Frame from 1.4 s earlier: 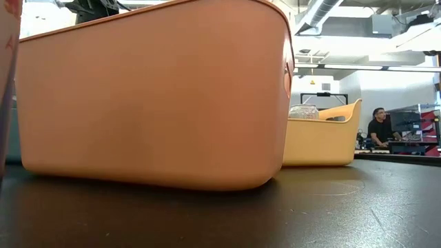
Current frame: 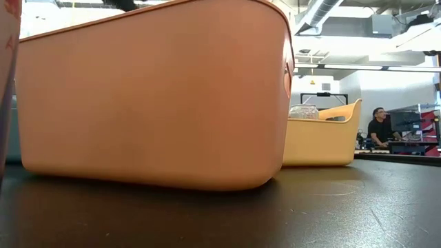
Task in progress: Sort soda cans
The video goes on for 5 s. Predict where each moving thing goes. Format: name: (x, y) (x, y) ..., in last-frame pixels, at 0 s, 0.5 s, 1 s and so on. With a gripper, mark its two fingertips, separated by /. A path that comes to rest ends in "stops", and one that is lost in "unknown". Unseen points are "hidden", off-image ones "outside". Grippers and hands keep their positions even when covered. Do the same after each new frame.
blue and silver can: (2, 76) (2, 76) (2, 76) (2, 76) (2, 76) (2, 76) (2, 76) hidden hidden (82, 0) (148, 3)

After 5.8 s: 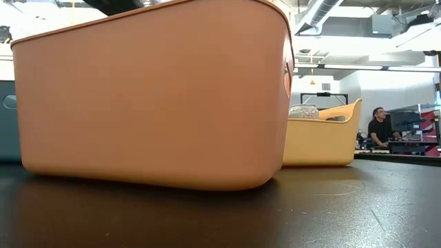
left gripper: (141, 34)/(155, 34) (143, 59)/(162, 59) (141, 45)/(169, 45) (153, 22)/(175, 21) (161, 8)/(179, 7) outside outside outside outside outside outside

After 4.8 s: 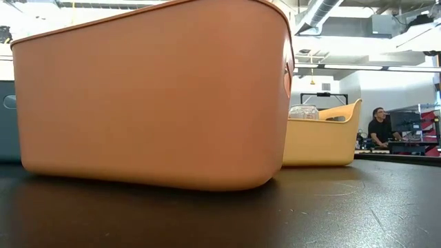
pink and white Spindrift can: hidden hidden hidden hidden (325, 46) (319, 80) (324, 108) (328, 124) (326, 129) (323, 130) (321, 130)
right gripper: outside outside outside outside (325, 39)/(323, 40) (318, 76)/(318, 75) (321, 105)/(323, 104) (322, 120)/(327, 118) (320, 125)/(326, 122) (316, 123)/(323, 120) (314, 113)/(322, 112)

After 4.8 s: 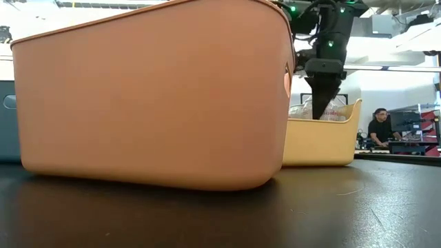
yellow plastic bin: (307, 136) (307, 136) (307, 136) (307, 136) (307, 136) (307, 136) (303, 136) (292, 137) (281, 137) (275, 137) (272, 137)
pink and white Spindrift can: (322, 130) (320, 130) (320, 130) (320, 130) (320, 130) (320, 130) (314, 130) (305, 131) hidden hidden hidden
left gripper: outside (167, 3)/(176, 3) (164, 10)/(172, 10) (161, 14)/(167, 14) (161, 16)/(167, 16) (156, 34)/(161, 34) (155, 36)/(160, 36) (154, 37)/(158, 37) (154, 38)/(158, 38) (153, 44)/(158, 44) (153, 83)/(158, 83)
right gripper: (316, 121)/(324, 118) (311, 101)/(319, 103) (310, 85)/(317, 83) (332, 78)/(336, 77) (327, 127)/(331, 129) (330, 154)/(333, 156) (307, 167)/(311, 169) (284, 164)/(289, 166) (266, 157)/(270, 160) (261, 157)/(265, 159) (260, 160)/(264, 162)

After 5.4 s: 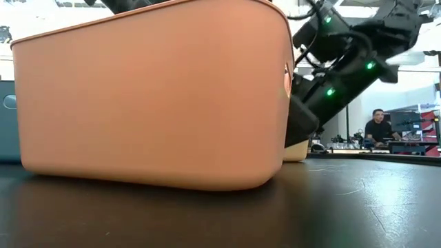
orange plastic bin: (158, 100) (158, 100) (158, 100) (158, 100) (158, 100) (158, 100) (158, 100) (158, 100) (158, 100) (170, 99) (203, 98)
left gripper: (165, 114)/(170, 114) (170, 124)/(175, 124) (179, 134)/(184, 134) (193, 139)/(198, 139) (198, 141)/(203, 141) (200, 141)/(205, 141) (186, 123)/(191, 123) (154, 94)/(158, 94) (79, 79)/(84, 79) (18, 104)/(24, 104) (63, 115)/(68, 113)
right gripper: (260, 156)/(264, 158) (274, 100)/(278, 102) (283, 67)/(287, 69) (283, 68)/(287, 70) (284, 70)/(287, 72) (284, 70)/(287, 72) (284, 71)/(287, 73) (287, 60)/(290, 63) (297, 40)/(300, 44) (310, 30)/(314, 34) (322, 24)/(325, 29)

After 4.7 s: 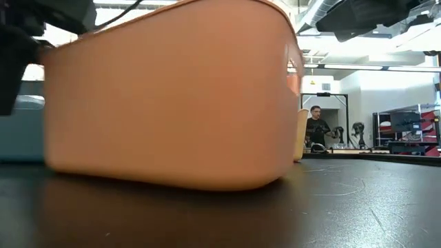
orange plastic bin: (178, 99) (220, 98) (245, 101) (269, 101) (272, 102) (272, 102) (272, 102) (269, 104) (262, 108) (258, 110) (256, 110)
left gripper: (6, 114)/(11, 113) (101, 116)/(107, 113) (143, 116)/(149, 114) (168, 139)/(173, 137) (170, 152)/(174, 150) (156, 149)/(162, 147) (157, 134)/(164, 130) (178, 111)/(185, 106) (190, 104)/(197, 98) (194, 102)/(201, 96) (195, 102)/(202, 96)
right gripper: (316, 25)/(319, 30) (326, 23)/(329, 29) (329, 25)/(333, 30) (338, 30)/(342, 34) (373, 33)/(381, 41) (412, 77)/(421, 87) (384, 132)/(391, 141) (332, 133)/(337, 140) (337, 130)/(342, 137) (327, 108)/(330, 116) (316, 90)/(319, 98)

